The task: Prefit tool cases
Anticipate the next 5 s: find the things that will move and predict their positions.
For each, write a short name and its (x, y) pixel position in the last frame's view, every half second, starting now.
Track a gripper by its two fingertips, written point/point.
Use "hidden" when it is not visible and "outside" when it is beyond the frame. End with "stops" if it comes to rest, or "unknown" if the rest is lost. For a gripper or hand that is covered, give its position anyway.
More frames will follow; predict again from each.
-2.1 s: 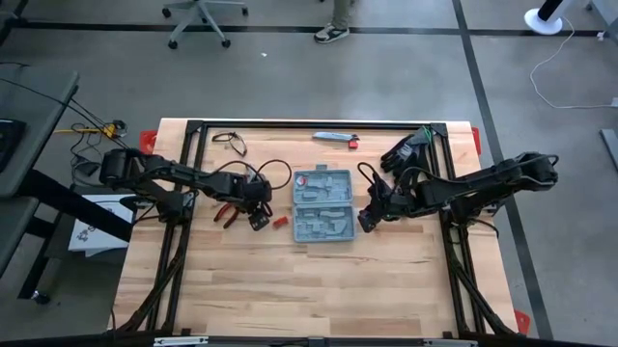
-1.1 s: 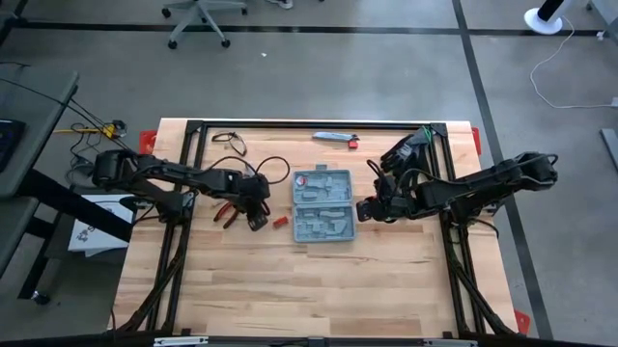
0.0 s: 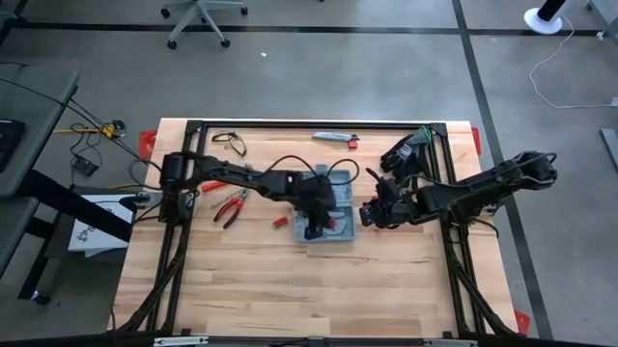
red bit holder: (330, 224) (332, 228) (328, 227) (323, 227) (322, 225) (321, 225) (319, 227) stops
robot's left gripper: (331, 220)/(331, 224) (334, 225)/(333, 229) (330, 224)/(330, 229) (325, 224)/(325, 228) (323, 221)/(323, 225) (321, 222)/(320, 227) (319, 223)/(318, 230) (315, 215)/(314, 223) (293, 211)/(294, 219) (294, 221)/(295, 229) (301, 230)/(302, 238)
robot's right gripper: (364, 204)/(372, 201) (361, 212)/(368, 209) (359, 213)/(365, 211) (343, 221)/(348, 218) (330, 224)/(333, 221) (329, 222)/(329, 222) (326, 223)/(326, 223) (326, 225)/(326, 225) (326, 222)/(326, 222) (326, 224)/(326, 224) (328, 228)/(328, 228)

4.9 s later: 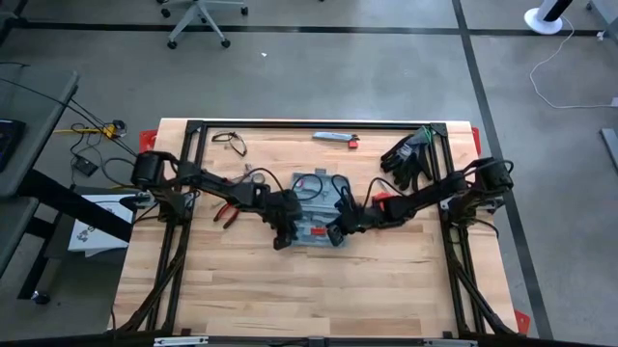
robot's left gripper: (297, 231)/(298, 238) (309, 235)/(310, 241) (310, 235)/(310, 241) (310, 234)/(311, 240) (310, 233)/(311, 239) (323, 224)/(323, 230) (322, 236)/(322, 238) stops
robot's right gripper: (327, 226)/(327, 226) (329, 229)/(329, 229) (332, 232)/(332, 232) (333, 235)/(333, 235) (330, 240)/(330, 240) (330, 237)/(330, 237) stops

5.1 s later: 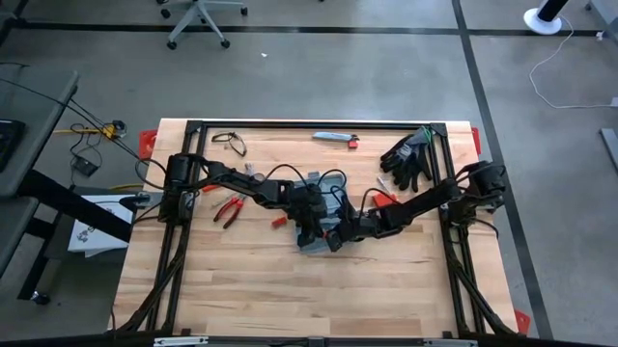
blue-grey open tool case: (321, 212) (321, 212) (321, 211) (320, 212) (321, 213) (322, 213) (323, 212) (326, 211) (332, 209) stops
red bit holder: (328, 233) hidden hidden hidden hidden hidden hidden (337, 232) stops
robot's left gripper: (321, 236)/(321, 237) (321, 231)/(321, 233) (313, 215)/(313, 217) (313, 213)/(313, 215) (314, 210)/(314, 212) (314, 208)/(313, 210) (294, 219)/(294, 221) (295, 217)/(295, 219) (296, 204)/(297, 206) (279, 214)/(279, 215) (274, 217)/(274, 218)
robot's right gripper: (332, 233)/(332, 233) (329, 230)/(329, 230) (309, 228)/(309, 228) (301, 228)/(301, 228) (303, 230)/(303, 230) (304, 233)/(304, 233) (335, 223)/(335, 223) (345, 228)/(345, 228) stops

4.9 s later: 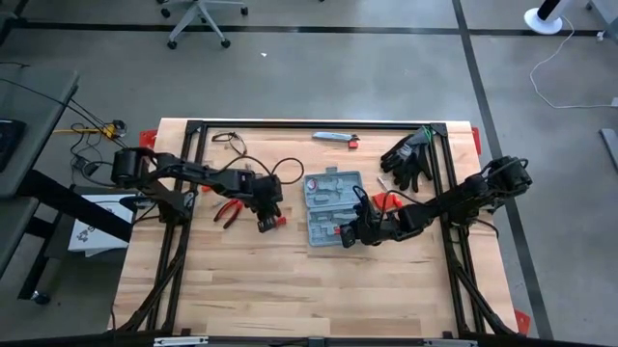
red bit holder: (279, 222) (281, 226) (281, 226) hidden hidden (269, 212) (272, 219) (277, 223) (282, 213) stops
robot's left gripper: (274, 213)/(274, 215) (281, 229)/(281, 230) (292, 220)/(292, 221) (289, 218)/(289, 220) (278, 207)/(278, 209) (269, 200)/(269, 202) (265, 218)/(265, 220) (276, 225)/(276, 226) (280, 218)/(280, 220) (278, 204)/(279, 211) (277, 206)/(278, 220)

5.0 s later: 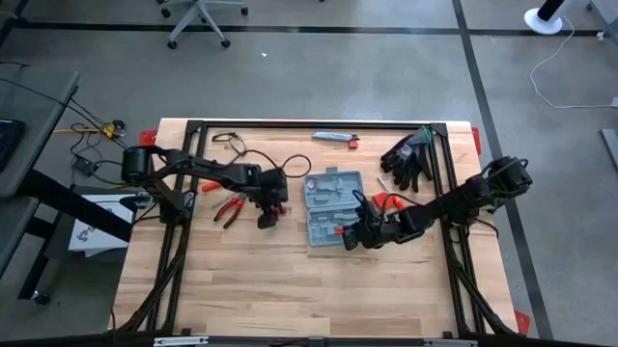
red bit holder: (281, 210) hidden hidden hidden hidden hidden (317, 223) (320, 230) stops
robot's left gripper: (277, 206)/(278, 220) (276, 206)/(277, 217) (276, 209)/(277, 213) (276, 207)/(277, 211) (280, 212)/(280, 217) (300, 209)/(301, 214) (318, 225)/(319, 229) (321, 230)/(322, 234) (319, 229)/(320, 233) stops
robot's right gripper: (344, 228)/(344, 228) (344, 226)/(344, 226) (344, 226)/(344, 226) (344, 226)/(344, 226) (343, 222)/(343, 222) (343, 220)/(343, 220) (343, 208)/(343, 208) (342, 211)/(342, 211) (339, 213)/(339, 213) (338, 213)/(338, 213) (333, 222)/(333, 222)

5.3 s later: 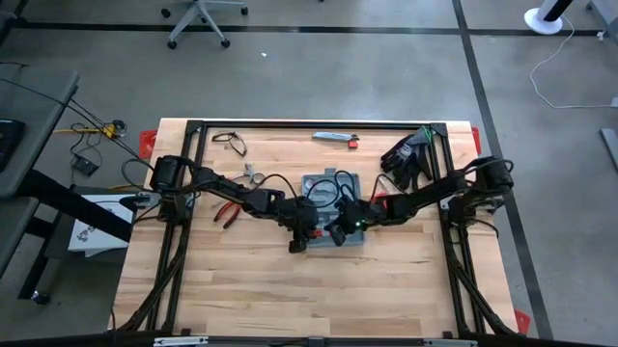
robot's left gripper: (315, 231)/(315, 236) (314, 231)/(314, 235) (316, 226)/(316, 233) (319, 221)/(319, 230) (311, 207)/(312, 217) (303, 200)/(303, 210) (301, 178)/(303, 188) (301, 181)/(302, 190) (301, 181)/(302, 190) (302, 184)/(303, 193) (296, 187)/(297, 197)
robot's right gripper: (325, 228)/(325, 228) (318, 232)/(318, 232) (320, 233)/(320, 233) (325, 236)/(325, 236) (322, 235)/(322, 235) (329, 200)/(329, 200) (386, 192)/(386, 192) (389, 214)/(393, 213) (395, 208)/(404, 207) (397, 208)/(406, 206) (393, 214)/(403, 212)

